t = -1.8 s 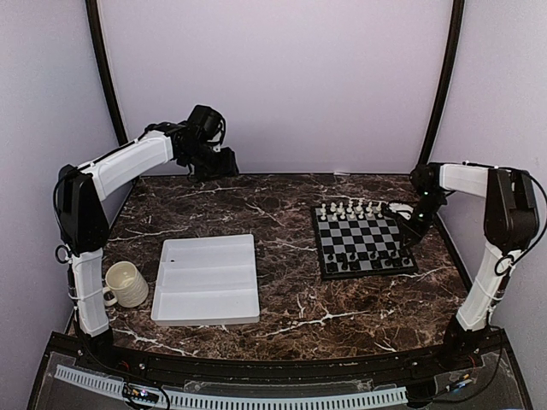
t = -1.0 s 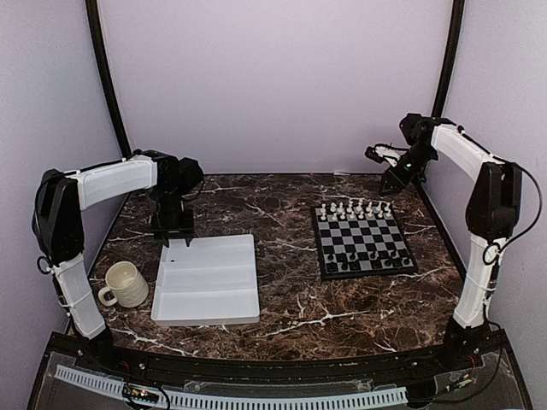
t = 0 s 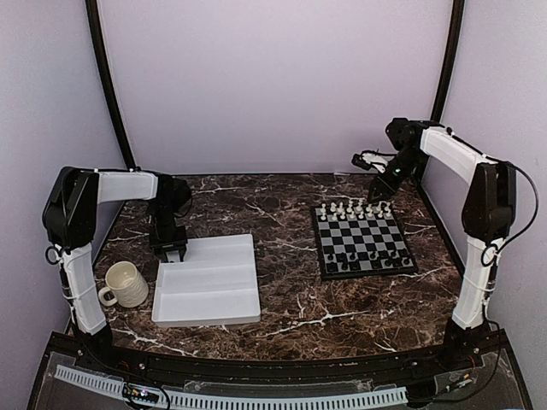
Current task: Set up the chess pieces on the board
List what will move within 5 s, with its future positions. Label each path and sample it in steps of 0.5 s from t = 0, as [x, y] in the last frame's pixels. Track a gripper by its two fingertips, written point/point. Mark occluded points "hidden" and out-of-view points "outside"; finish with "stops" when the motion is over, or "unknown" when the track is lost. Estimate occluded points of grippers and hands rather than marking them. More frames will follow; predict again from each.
small black chess piece: [172, 261] [189, 261] [197, 260] [198, 260] [200, 260] [200, 258] [207, 238] [219, 231] [233, 230] [239, 228] [238, 225]
robot's left gripper: [168, 264]/[181, 261] [187, 262]/[191, 260] [197, 251]/[201, 249] [190, 257]/[202, 253] [194, 259]/[202, 256] [198, 260]/[204, 259] [201, 238]/[207, 236] [212, 234]/[217, 231] [225, 236]/[229, 232] [233, 230]/[236, 224] [234, 228]/[237, 222]
robot's right gripper: [369, 202]/[374, 195] [366, 204]/[371, 197] [364, 208]/[368, 200] [363, 208]/[368, 201] [362, 209]/[367, 201] [362, 213]/[366, 205] [357, 212]/[362, 205] [304, 198]/[308, 190] [260, 233]/[265, 226] [237, 233]/[242, 224] [238, 227]/[241, 223]

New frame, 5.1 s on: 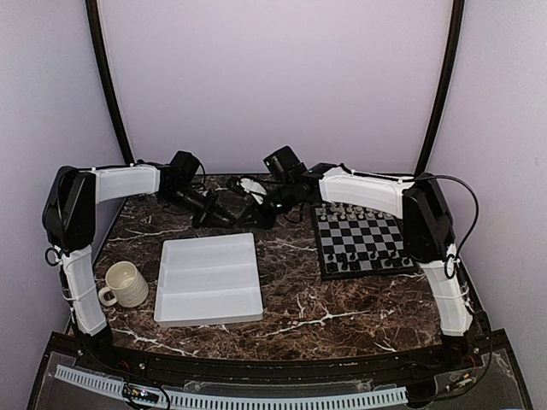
small black chess piece: [238, 225] [256, 219] [326, 213] [368, 242] [365, 254] [367, 263] stops
robot's left gripper: [234, 228]/[237, 222] [231, 224]/[241, 206] [221, 180]/[240, 160] [222, 196]/[241, 176] [224, 200]/[242, 178] [224, 202]/[242, 180] [223, 206]/[242, 184] [224, 208]/[243, 186] [225, 210]/[243, 187] [221, 202]/[241, 182] [206, 185]/[232, 175]
robot's right gripper: [239, 226]/[240, 223] [248, 226]/[249, 224] [340, 205]/[340, 203] [374, 238]/[374, 236] [370, 253]/[370, 251] [372, 260]/[373, 258] [371, 262]/[372, 260] [370, 261]/[370, 259] [369, 262]/[370, 257] [372, 249]/[377, 227] [388, 170]/[411, 152]

